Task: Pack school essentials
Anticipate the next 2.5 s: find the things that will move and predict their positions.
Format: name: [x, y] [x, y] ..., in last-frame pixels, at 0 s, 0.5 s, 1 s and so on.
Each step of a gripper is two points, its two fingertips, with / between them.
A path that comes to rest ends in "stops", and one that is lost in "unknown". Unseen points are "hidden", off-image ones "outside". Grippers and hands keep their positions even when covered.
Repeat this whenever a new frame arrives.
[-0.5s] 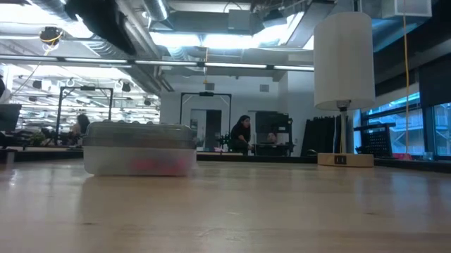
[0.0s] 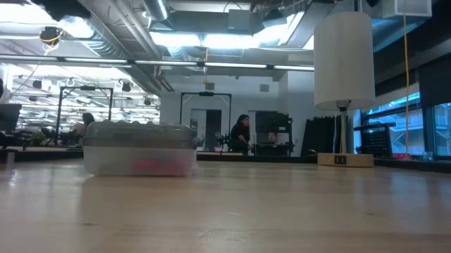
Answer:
robot's left gripper: [92, 18]/[92, 18] outside [89, 6]/[89, 6] [106, 38]/[106, 38] [113, 67]/[113, 67] [114, 69]/[113, 69]
robot's right gripper: outside [360, 1]/[360, 1] [373, 19]/[373, 19] [366, 40]/[366, 41] [366, 50]/[366, 50] [369, 51]/[368, 52]

